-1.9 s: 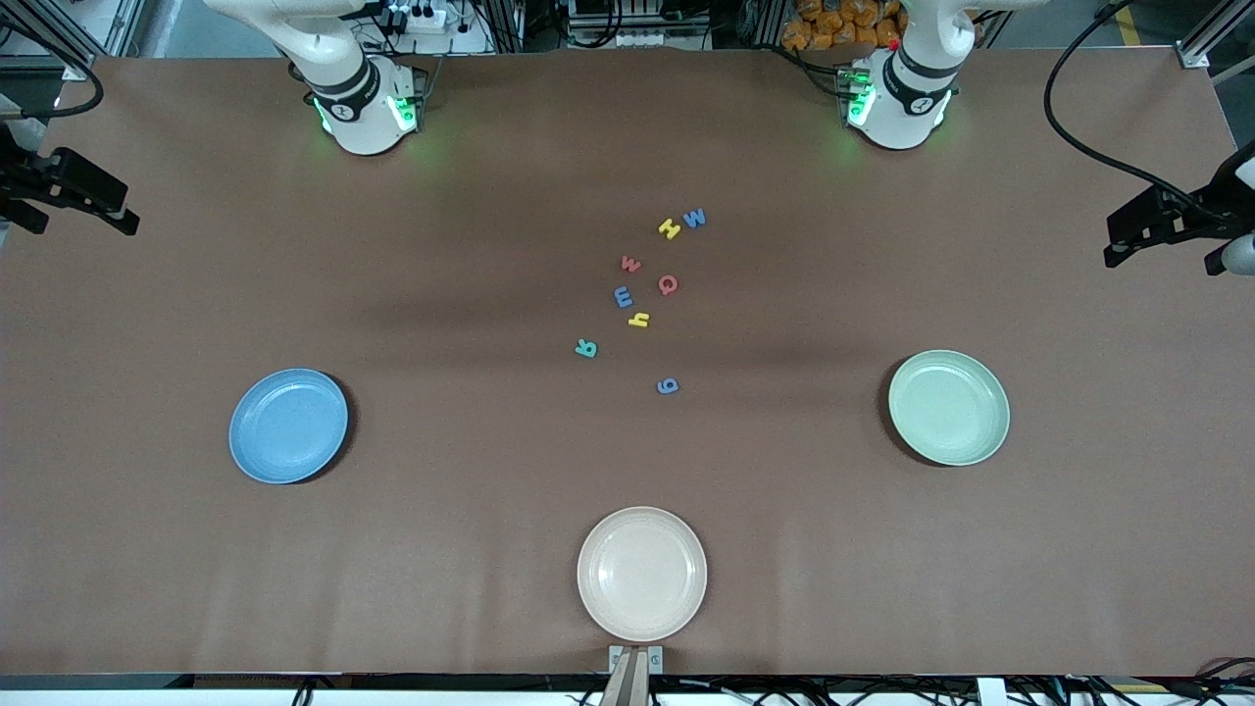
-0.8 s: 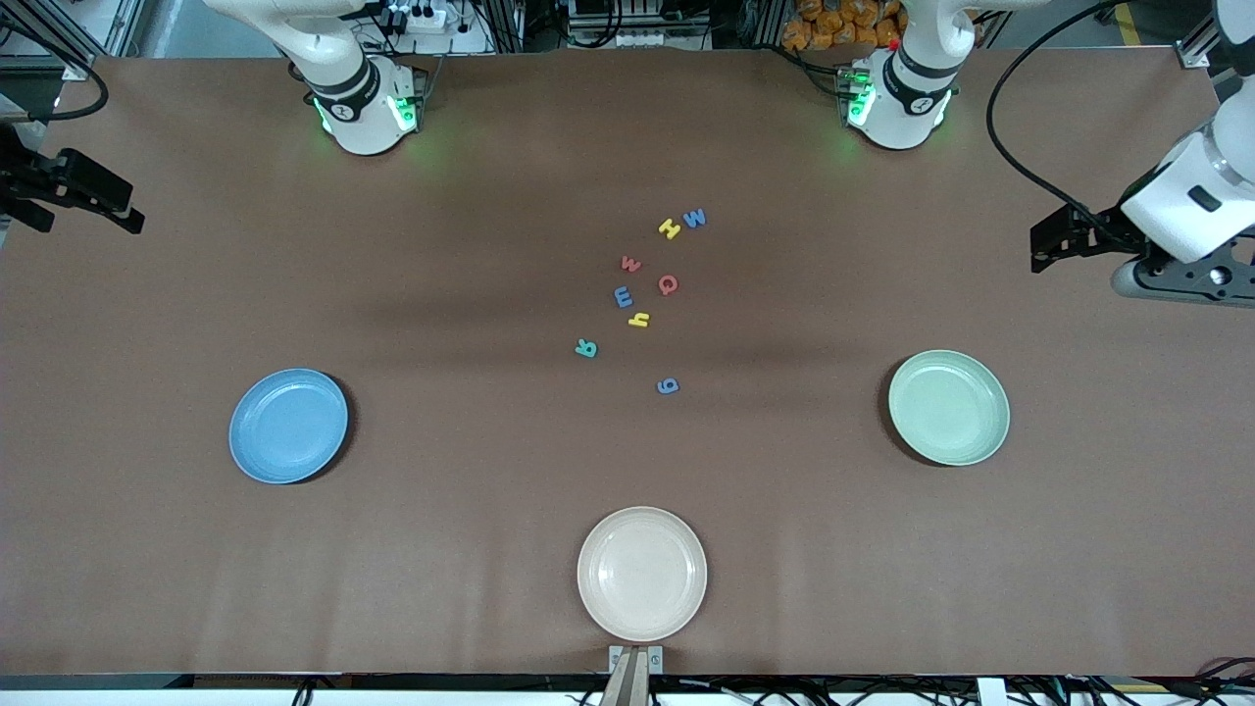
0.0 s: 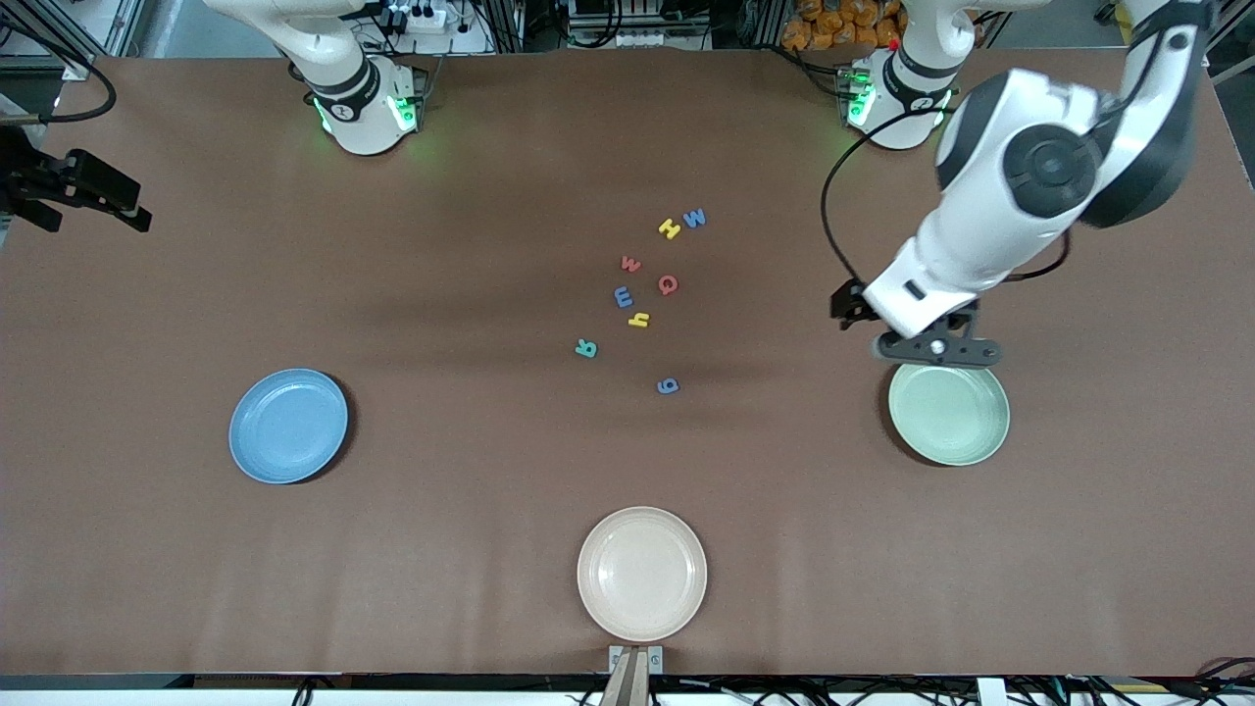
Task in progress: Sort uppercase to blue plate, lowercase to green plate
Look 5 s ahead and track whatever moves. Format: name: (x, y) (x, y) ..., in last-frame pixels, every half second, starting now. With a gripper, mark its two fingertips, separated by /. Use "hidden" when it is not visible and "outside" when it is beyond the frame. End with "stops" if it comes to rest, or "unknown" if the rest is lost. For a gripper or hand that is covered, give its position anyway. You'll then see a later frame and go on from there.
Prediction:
robot's left gripper: (844, 325)/(911, 330) (717, 342)/(771, 337) (667, 358)/(713, 354) (658, 372)/(699, 369) (649, 375)/(686, 373) (651, 380)/(686, 377) (652, 382)/(685, 380) (652, 386)/(681, 385) (657, 389)/(676, 387) (706, 404)/(729, 401) (833, 410)/(858, 410)
robot's right gripper: (66, 226)/(148, 226) (83, 236)/(161, 235) (96, 255)/(166, 249) (158, 285)/(224, 275) (203, 301)/(266, 290) (226, 308)/(287, 301) (249, 306)/(310, 304) (258, 299)/(317, 298) (264, 296)/(323, 296) (283, 291)/(342, 294) (336, 275)/(395, 284)

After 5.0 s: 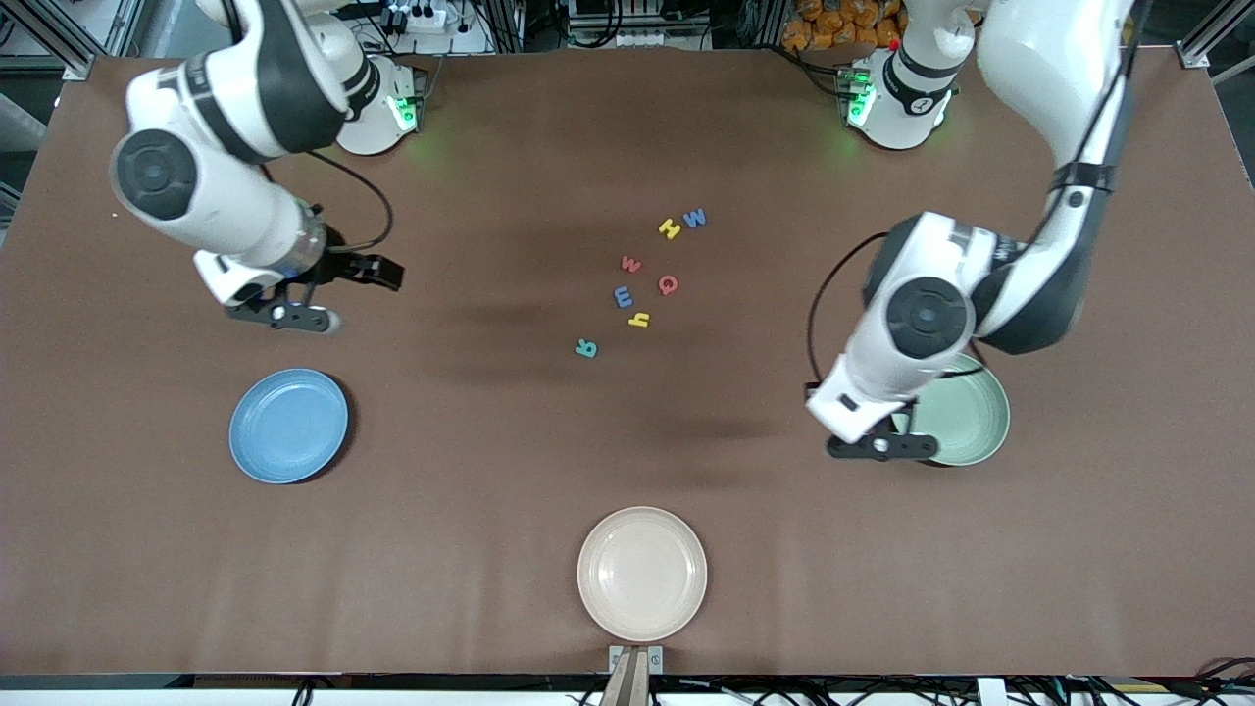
robot's left gripper: (835, 411)/(861, 410) (939, 403)/(964, 406) (930, 387)/(962, 391) (946, 396)/(1008, 404) (999, 370)/(1077, 378) (1036, 331)/(1119, 336) (1043, 314)/(1128, 315) (1033, 310)/(1116, 311) (1022, 308)/(1103, 310) (1016, 302)/(1097, 306) (1004, 302)/(1083, 307)
robot's right gripper: (337, 275)/(397, 284) (400, 251)/(459, 265) (467, 229)/(523, 248) (547, 211)/(596, 236) (601, 197)/(641, 226) (632, 196)/(667, 225) (647, 195)/(682, 220) (647, 216)/(682, 242) stops

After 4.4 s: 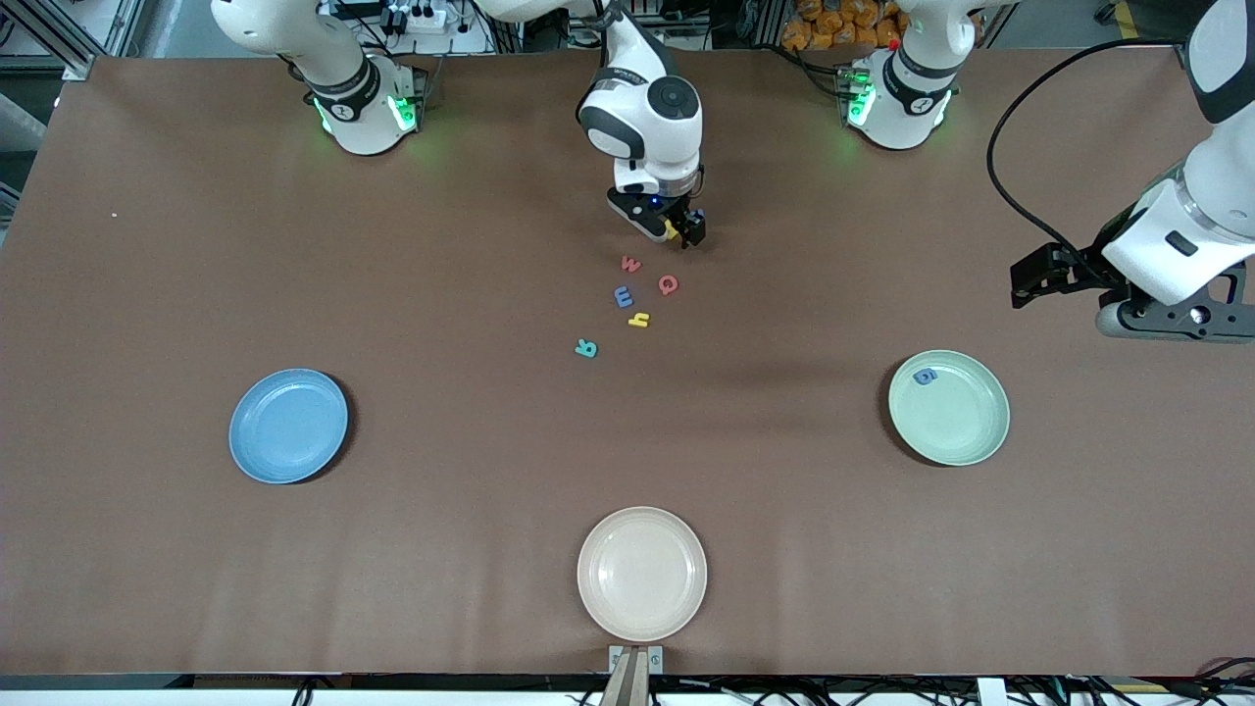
yellow letter H: (669, 229) (670, 229) (674, 231) (670, 239) (660, 251) (599, 314) (466, 379) hidden (280, 408) (311, 418) (322, 422)
robot's left gripper: (1017, 302)/(1098, 306) (1009, 301)/(1090, 306) (999, 304)/(1078, 310) (973, 304)/(1051, 312) (883, 310)/(954, 313) (780, 306)/(846, 302) (714, 290)/(773, 284) (662, 287)/(716, 277) (617, 287)/(664, 273) (607, 296)/(648, 281) (607, 304)/(645, 289)
robot's right gripper: (649, 218)/(684, 245) (651, 218)/(686, 244) (669, 226)/(683, 236) (671, 228)/(683, 237) (654, 250)/(668, 260) (596, 308)/(612, 318) (464, 371)/(481, 379) (327, 393)/(347, 396) (266, 399)/(287, 398) (241, 399)/(296, 397) (241, 399)/(299, 396)

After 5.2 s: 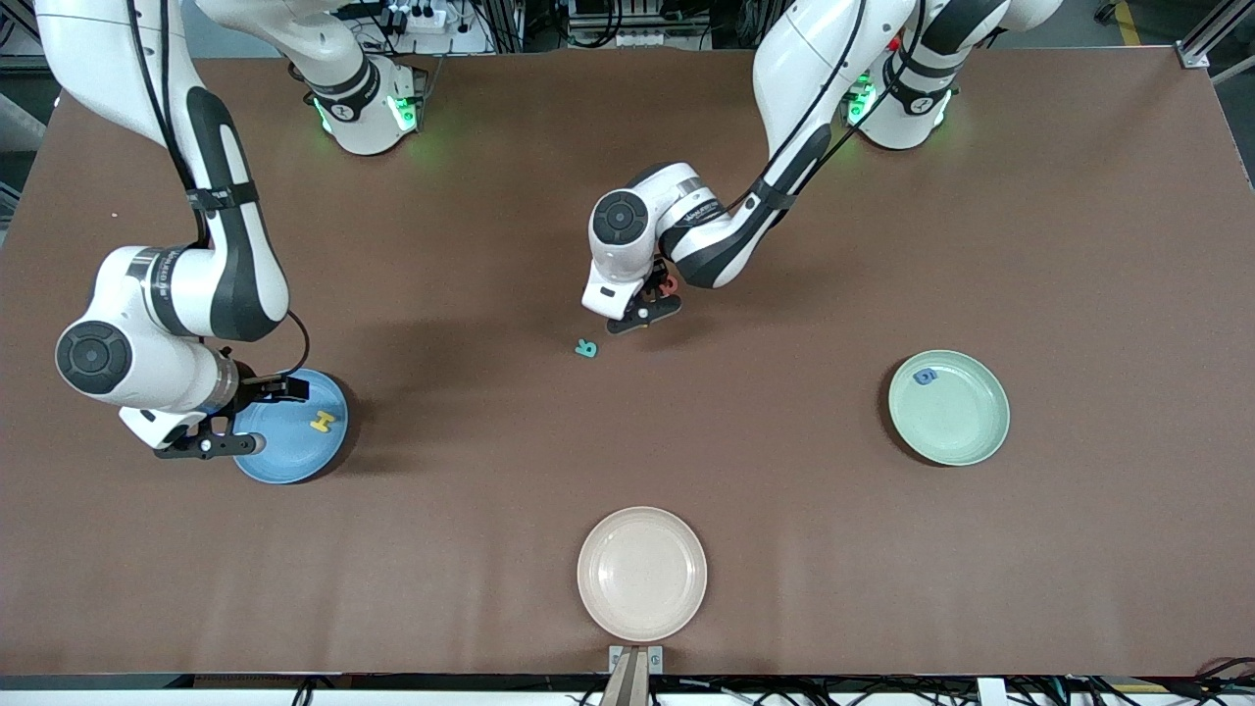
robot's left gripper: (607, 303)/(643, 289) (609, 299)/(639, 288) (613, 300)/(632, 293) (613, 303)/(626, 298) (639, 322)/(654, 317) (776, 354)/(793, 351) (912, 365)/(930, 365) (935, 387)/(951, 387) (931, 394)/(953, 395) (941, 405)/(1001, 409) (996, 380)/(1066, 383)
robot's right gripper: (241, 399)/(299, 396) (242, 399)/(300, 396) (242, 399)/(300, 396) (247, 397)/(305, 395) (268, 392)/(326, 393) (368, 364)/(424, 365) (494, 323)/(548, 317) (595, 258)/(646, 242) (661, 226)/(705, 203) (667, 236)/(708, 215) (673, 229)/(712, 208)

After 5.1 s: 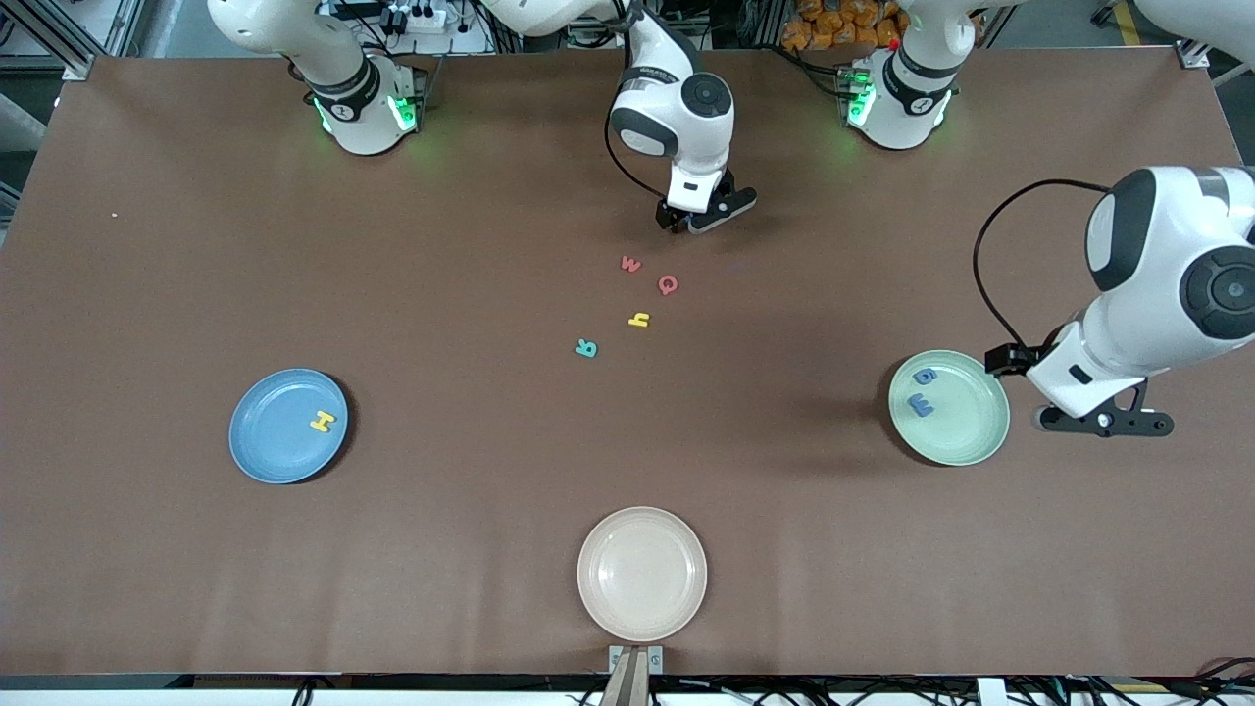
robot's left gripper: (999, 372)/(1070, 374) (995, 340)/(1068, 343) (1011, 318)/(1089, 321) (1027, 271)/(1111, 274) (1026, 254)/(1108, 257) (1022, 254)/(1103, 257) (994, 248)/(1072, 254) (863, 237)/(936, 242) (738, 241)/(804, 238) (661, 248)/(717, 235) (626, 248)/(678, 235)
robot's right gripper: (673, 228)/(712, 208) (675, 227)/(713, 206) (676, 228)/(714, 207) (683, 228)/(711, 212) (691, 226)/(709, 216) (691, 230)/(708, 221) (667, 256)/(686, 248) (570, 329)/(591, 323) (389, 425)/(414, 417) (238, 454)/(265, 443) (226, 443)/(264, 429)

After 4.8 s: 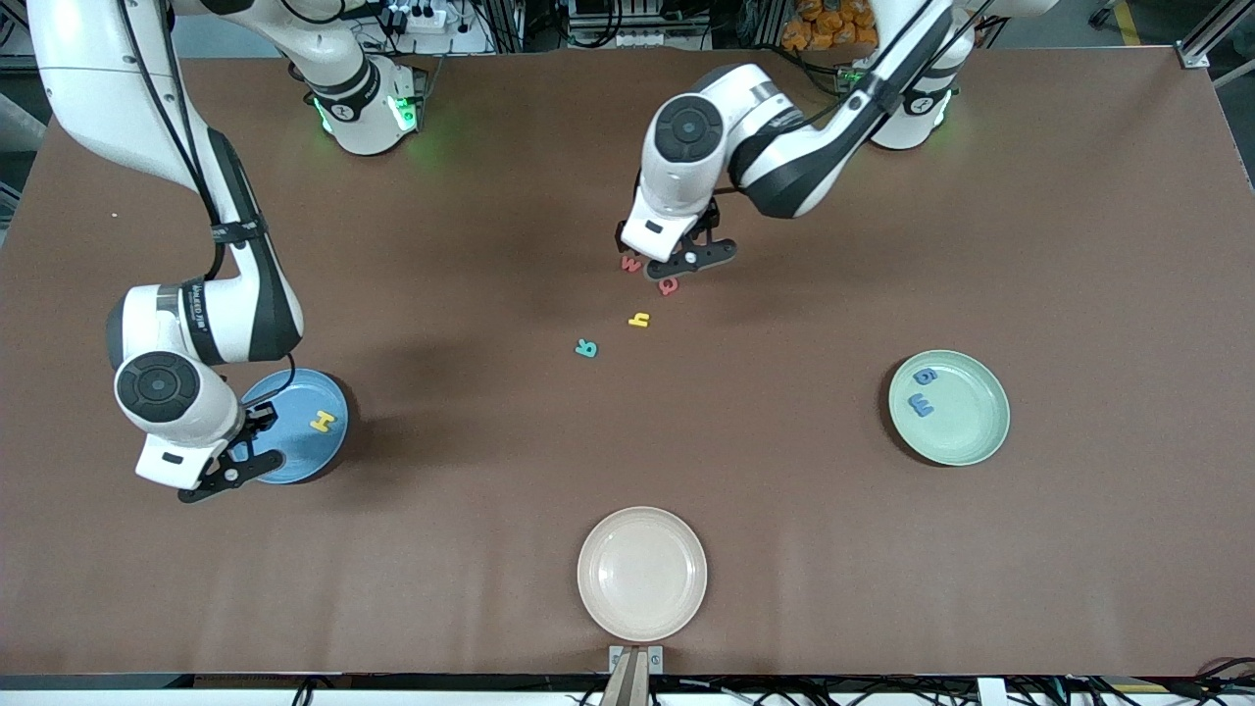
robot's left gripper: (636, 249)/(689, 234) (618, 250)/(669, 242) (624, 259)/(664, 239) (611, 270)/(643, 244) (608, 273)/(638, 248) (617, 269)/(644, 247) (621, 273)/(646, 251) (623, 276)/(647, 255) (622, 275)/(645, 255) (624, 273)/(641, 259) (625, 271)/(635, 263)
robot's right gripper: (221, 446)/(248, 435) (218, 446)/(278, 423) stops

